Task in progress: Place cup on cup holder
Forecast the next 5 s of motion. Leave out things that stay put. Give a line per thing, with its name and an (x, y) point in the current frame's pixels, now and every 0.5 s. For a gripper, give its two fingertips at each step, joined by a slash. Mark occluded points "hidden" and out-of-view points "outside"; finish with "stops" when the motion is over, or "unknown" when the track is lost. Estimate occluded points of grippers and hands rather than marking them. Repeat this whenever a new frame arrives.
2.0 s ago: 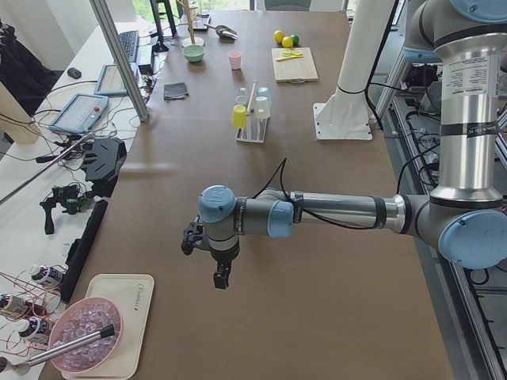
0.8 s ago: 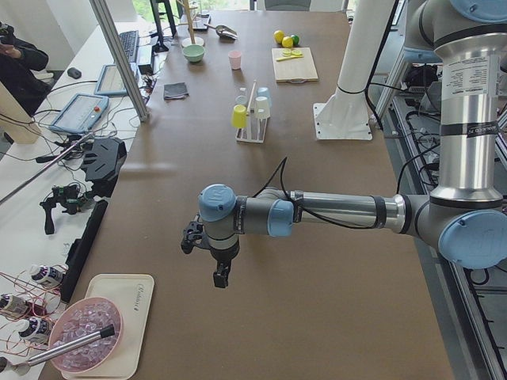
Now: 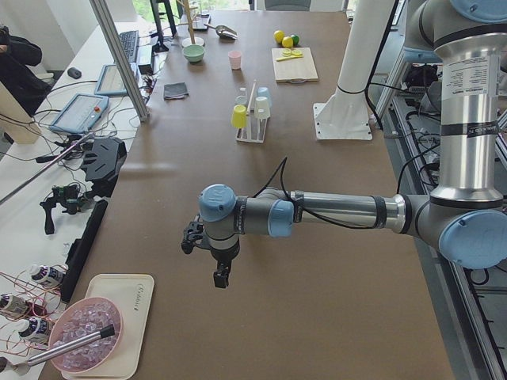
robot's left gripper: (225, 284)/(232, 257) (224, 283)/(232, 256) (223, 282)/(231, 255) (213, 274)/(222, 248) (192, 252)/(201, 228) (187, 232)/(197, 211) (198, 217)/(208, 198) (199, 219)/(210, 201) (211, 219)/(221, 202) (220, 219)/(228, 201) (228, 221)/(235, 203)
robot's right gripper: (250, 5)/outside (242, 6)/outside (243, 12)/(234, 1) (248, 17)/(237, 7) (240, 19)/(228, 9) (236, 23)/(221, 18) (238, 37)/(223, 35) (240, 49)/(225, 49) (241, 56)/(226, 57) (242, 58)/(227, 58) (243, 60)/(229, 60)

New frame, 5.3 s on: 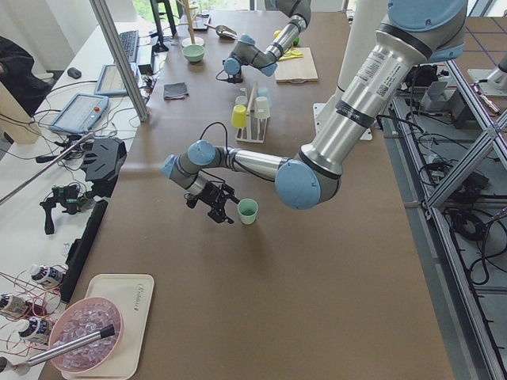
pale green cup: (248, 211) (248, 211) (248, 211) (248, 211) (249, 208) (249, 204) (243, 193) (239, 188) (235, 182) (223, 164) (212, 145)
robot's left gripper: (233, 222)/(239, 204) (239, 224)/(245, 206) (245, 228)/(252, 210) (246, 225)/(253, 206) (248, 224)/(254, 208) (250, 219)/(256, 205) (245, 205)/(252, 191) (232, 199)/(240, 185) (235, 203)/(244, 192) (215, 187)/(225, 178) (198, 153)/(210, 145)

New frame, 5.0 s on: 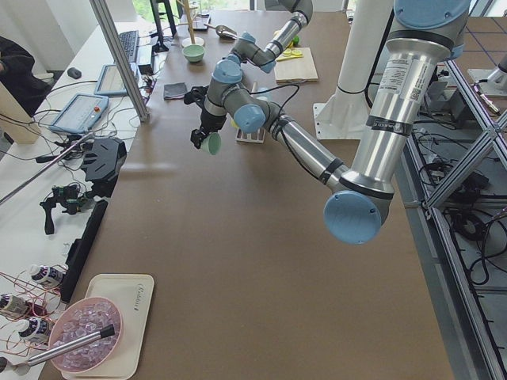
pale green cup: (211, 143) (215, 128) (218, 113) (222, 97) (235, 94) (248, 92) (256, 92) (262, 93) (269, 86) (274, 81) (277, 84)
pink cup: hidden hidden hidden (219, 40) (218, 43) (217, 48) (216, 54) (214, 61) (215, 61) (215, 60) (214, 56)
robot's left gripper: (198, 149)/(210, 141) (200, 116)/(212, 108) (200, 101)/(213, 92) (214, 104)/(225, 95) (224, 99)/(233, 89) (238, 97)/(245, 86) (251, 100)/(258, 89) (254, 102)/(261, 91) (261, 88)/(269, 78) (265, 88)/(272, 78) (265, 91)/(272, 81)
robot's right gripper: (241, 60)/(231, 60) (236, 50)/(226, 48) (234, 39)/(224, 34) (226, 45)/(218, 37) (216, 48)/(210, 40) (217, 52)/(212, 44) (216, 64)/(212, 57) (214, 66)/(210, 61) (213, 67)/(208, 63) (217, 66)/(210, 63) (216, 61)/(209, 59)

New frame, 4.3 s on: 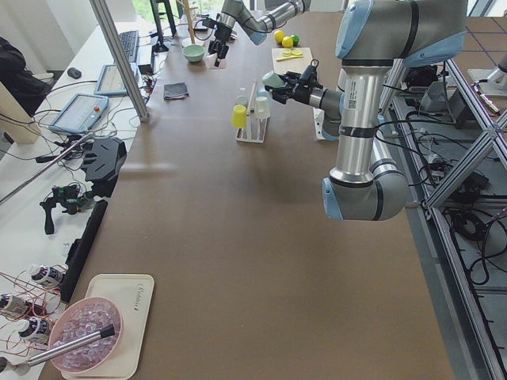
pale green cup: (273, 80) (276, 83) (278, 87) (280, 88) (277, 88) (268, 89) (260, 90) (253, 91) stops
pink cup: (215, 62) (215, 57) (214, 52) (216, 49) (221, 52) (226, 61) (231, 71) (235, 78) (238, 81) stops
robot's left gripper: (264, 87)/(272, 77) (265, 91)/(272, 80) (270, 94)/(277, 83) (272, 97)/(280, 87) (271, 93)/(280, 84) (261, 100)/(270, 92) (253, 99)/(263, 91) (244, 97)/(253, 89) stops
robot's right gripper: (216, 66)/(210, 64) (216, 64)/(209, 62) (215, 57)/(207, 54) (217, 53)/(207, 50) (224, 53)/(213, 51) (235, 63)/(222, 61) (242, 71)/(229, 70) (240, 81)/(228, 79) stops

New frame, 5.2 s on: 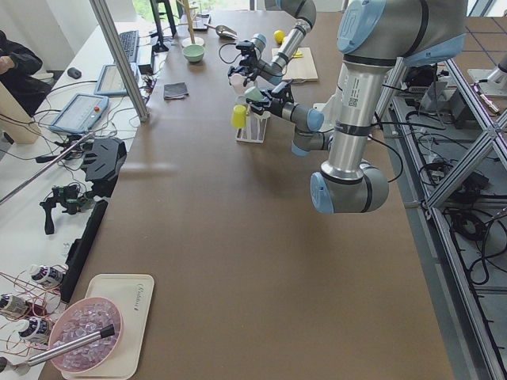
pale green cup: (253, 94) (254, 97) (254, 99) (254, 102) (255, 108) (256, 113) (258, 119) stops
pink cup: (239, 84) (242, 86) (244, 87) (245, 87) (245, 89) (244, 91) (244, 93) hidden hidden hidden hidden
robot's left gripper: (246, 100)/(255, 92) (247, 102)/(256, 94) (246, 104)/(255, 97) (245, 106)/(254, 98) (245, 108)/(257, 97) (241, 102)/(253, 91) (218, 88)/(231, 76) (178, 92)/(191, 84) (160, 128)/(171, 122) (175, 193)/(186, 182) (194, 234)/(202, 216)
robot's right gripper: (244, 85)/(231, 83) (248, 88)/(235, 86) (249, 89)/(236, 87) (250, 88)/(237, 87) (252, 86)/(235, 85) (249, 82)/(232, 81) (235, 78)/(218, 76) (221, 76)/(208, 74) (209, 67)/(203, 62) (210, 44)/(211, 36) (232, 21)/(235, 14)

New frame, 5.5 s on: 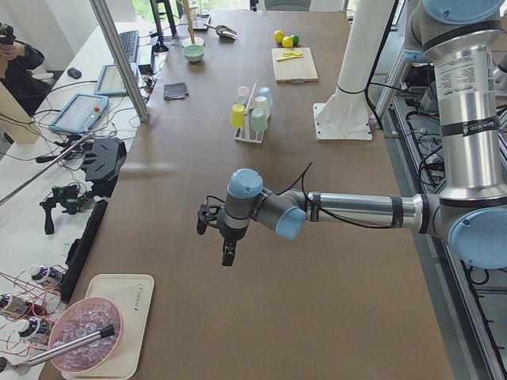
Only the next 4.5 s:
robot's left gripper: (225, 264)/(227, 240) (238, 274)/(232, 248) (233, 272)/(225, 247) (246, 278)/(237, 253) (248, 279)/(238, 254) (245, 281)/(236, 256) stops

